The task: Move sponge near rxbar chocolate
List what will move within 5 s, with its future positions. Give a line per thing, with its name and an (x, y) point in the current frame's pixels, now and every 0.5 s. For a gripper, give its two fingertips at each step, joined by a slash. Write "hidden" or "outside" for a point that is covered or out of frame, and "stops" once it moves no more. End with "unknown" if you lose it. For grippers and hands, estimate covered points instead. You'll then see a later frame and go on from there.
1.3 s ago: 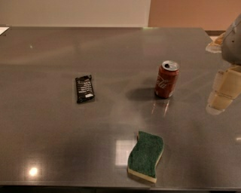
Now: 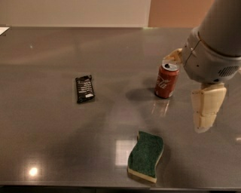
green and yellow sponge: (146, 156) (146, 156) (146, 156) (146, 156) (145, 154) (143, 151) (141, 148) (130, 129) (119, 115) (109, 103) (103, 95)
robot gripper: (163, 60)/(200, 131) (135, 81)/(190, 143) (119, 115)/(185, 157) (121, 127)/(184, 167) (124, 133)/(176, 166) (128, 135)/(165, 160) (132, 138)/(155, 153) (124, 120)/(143, 136) (114, 106)/(130, 122) (105, 96)/(118, 110) (99, 88)/(112, 101)

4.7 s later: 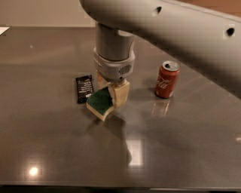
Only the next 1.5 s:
green and yellow sponge: (106, 100) (102, 93) (100, 89) (98, 88)
robot gripper: (102, 93)/(116, 107) (99, 86)/(111, 100) (96, 82)/(108, 95) (95, 81)/(106, 94)

